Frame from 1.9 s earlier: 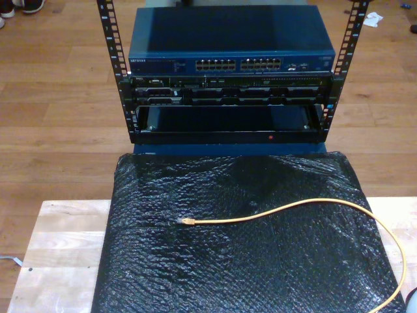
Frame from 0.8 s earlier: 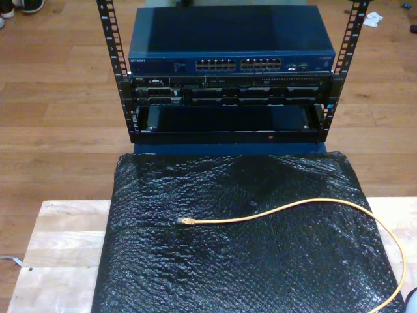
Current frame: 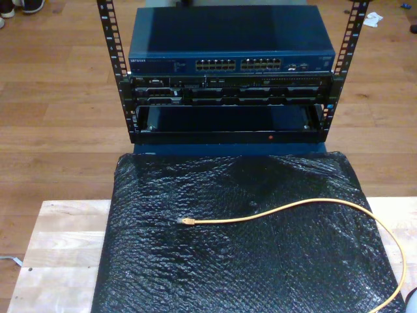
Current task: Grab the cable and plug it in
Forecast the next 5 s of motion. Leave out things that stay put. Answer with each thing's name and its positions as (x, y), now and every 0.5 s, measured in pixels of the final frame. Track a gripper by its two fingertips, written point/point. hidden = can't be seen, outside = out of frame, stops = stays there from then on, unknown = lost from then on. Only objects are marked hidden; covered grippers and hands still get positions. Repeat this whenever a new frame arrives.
robot's left gripper: outside outside outside outside outside outside (13, 305)/outside (36, 289)/outside (54, 281)/outside (62, 276)/outside (65, 282)/outside
robot's right gripper: outside outside outside outside outside outside outside outside outside (392, 182)/(382, 145) (308, 170)/(304, 132)

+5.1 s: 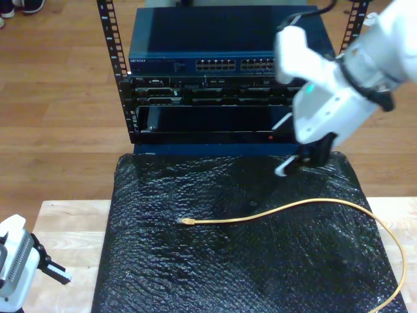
robot's right gripper: (288, 170)/(286, 132) (229, 196)/(226, 160) (208, 212)/(206, 176) (203, 222)/(204, 188) (202, 230)/(202, 199) (201, 236)/(202, 207) (200, 229)/(201, 209) (200, 227)/(200, 210) (199, 225)/(200, 209) (210, 223)/(211, 208) (201, 227)/(201, 212)

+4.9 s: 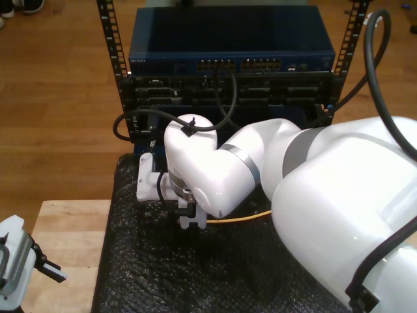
yellow ethernet cable: (324, 200) (324, 200) (324, 200) (325, 199) (326, 195) (331, 196) (340, 198) (343, 202) (344, 206) (341, 211) (340, 211)
robot's left gripper: (59, 279)/outside (59, 279)/outside (59, 279)/outside (59, 279)/outside (69, 273)/outside (82, 256)/(71, 302) (105, 228)/(96, 273) (158, 201)/(151, 243) (205, 191)/(201, 232) (226, 164)/(221, 204) (237, 147)/(233, 188)
robot's right gripper: (201, 227)/(201, 211) (201, 226)/(202, 216) (201, 223)/(201, 217) (201, 222)/(201, 217) (207, 207)/(207, 202) (221, 198)/(220, 193) (230, 192)/(230, 187) (249, 181)/(249, 175) (273, 175)/(273, 170) (279, 174)/(278, 169) (277, 169)/(277, 163)

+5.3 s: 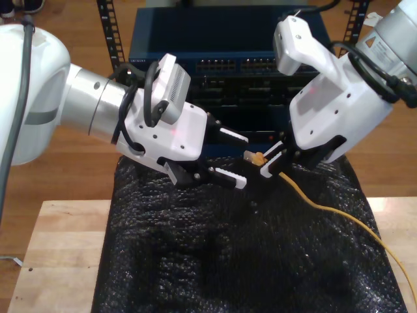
yellow ethernet cable: (339, 211) (332, 212) (332, 212) (331, 211) (331, 211) (331, 213) (331, 213) (331, 213) (331, 215) (325, 218) (318, 221)
robot's left gripper: (238, 146)/(235, 180) (239, 146)/(237, 174) (238, 146)/(236, 171) (226, 154)/(224, 178) (227, 155)/(225, 176) (227, 156)/(225, 175) (228, 158)/(227, 171) (229, 162)/(228, 167) (228, 164)/(228, 169) (224, 167)/(223, 171) (203, 165)/(202, 168)
robot's right gripper: (272, 170)/(271, 164) (257, 172)/(257, 166) (256, 171)/(255, 166) (256, 170)/(256, 165) (256, 171)/(255, 165) (256, 174)/(255, 168) (255, 174)/(255, 169) (255, 174)/(254, 169) (260, 178)/(257, 144) (265, 149)/(261, 106) (284, 133)/(275, 72)

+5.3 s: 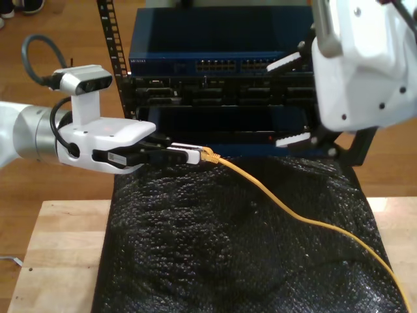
yellow ethernet cable: (314, 222) (303, 214) (292, 206) (282, 209) (281, 209) (285, 205) (284, 206) (288, 202) (288, 197) (296, 175) (318, 167)
robot's left gripper: (193, 157)/(191, 159) (185, 147)/(182, 149) (167, 131)/(162, 133) (162, 132)/(157, 133) (161, 133)/(156, 134) (160, 132)/(155, 133) (158, 133)/(152, 133) (158, 133)/(152, 133) (162, 135)/(134, 135) (172, 131)/(133, 132) (170, 121)/(143, 125)
robot's right gripper: (288, 141)/(279, 74) (224, 152)/(213, 79) (205, 155)/(194, 85) (184, 165)/(170, 98) (181, 141)/(175, 99) (180, 134)/(177, 108) (180, 136)/(177, 114) (178, 133)/(176, 121) (178, 135)/(176, 127) (182, 114)/(182, 106) (238, 86)/(239, 79)

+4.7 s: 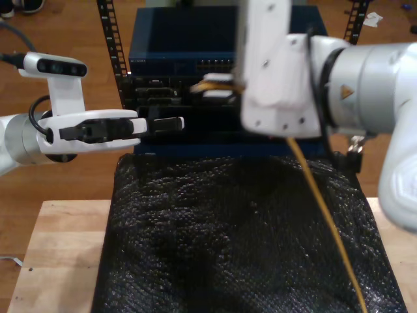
yellow ethernet cable: (302, 161) (332, 171) (360, 180) (370, 188) (373, 192) (374, 192) (373, 192) (373, 194) (371, 197) (362, 207) (352, 212)
robot's left gripper: (174, 129)/(139, 130) (159, 121)/(138, 126) (132, 145)/(125, 162) (93, 174)/(86, 198) (33, 227)/(11, 267) outside outside outside outside outside outside
robot's right gripper: (221, 89)/(222, 81) (252, 91)/(254, 84) (293, 106)/(294, 100) (312, 95)/(313, 90) (314, 95)/(315, 89) (309, 95)/(310, 89) (307, 97)/(309, 91) (307, 100)/(308, 95) (306, 103)/(308, 98) (293, 120)/(294, 115) (293, 117)/(294, 113)

